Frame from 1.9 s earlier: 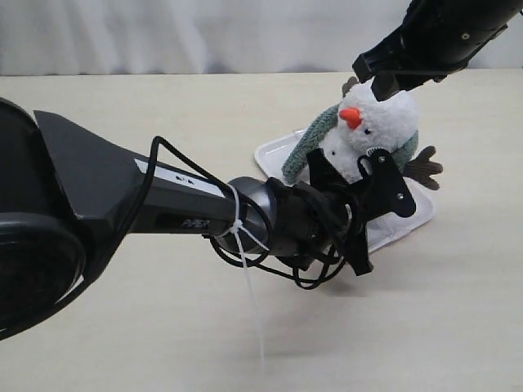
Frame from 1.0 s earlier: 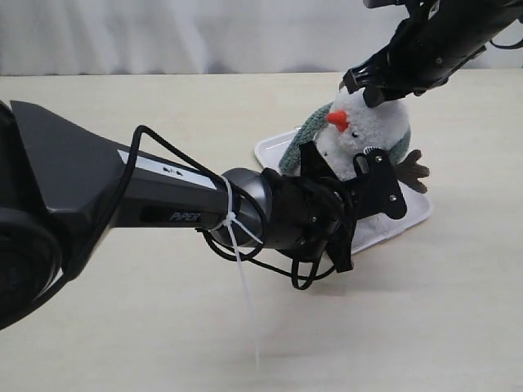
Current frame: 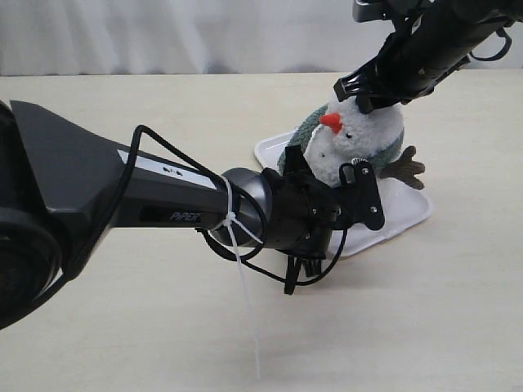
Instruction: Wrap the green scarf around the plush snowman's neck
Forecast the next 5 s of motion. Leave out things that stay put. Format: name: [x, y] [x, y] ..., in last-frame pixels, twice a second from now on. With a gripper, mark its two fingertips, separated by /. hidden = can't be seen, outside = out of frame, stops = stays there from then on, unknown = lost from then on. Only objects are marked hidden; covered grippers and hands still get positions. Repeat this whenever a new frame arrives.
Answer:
white plush snowman: [357, 147] [362, 144] [367, 142] stops
robot's left gripper: [304, 200]/[308, 220] [279, 174]/[291, 221] [280, 142]/[301, 193] [260, 79]/[300, 140] [230, 8]/[233, 11] outside outside outside outside outside outside
robot's right gripper: [357, 111]/[383, 103] [359, 98]/[387, 91] [386, 31]/[419, 23] outside outside outside outside outside outside outside outside

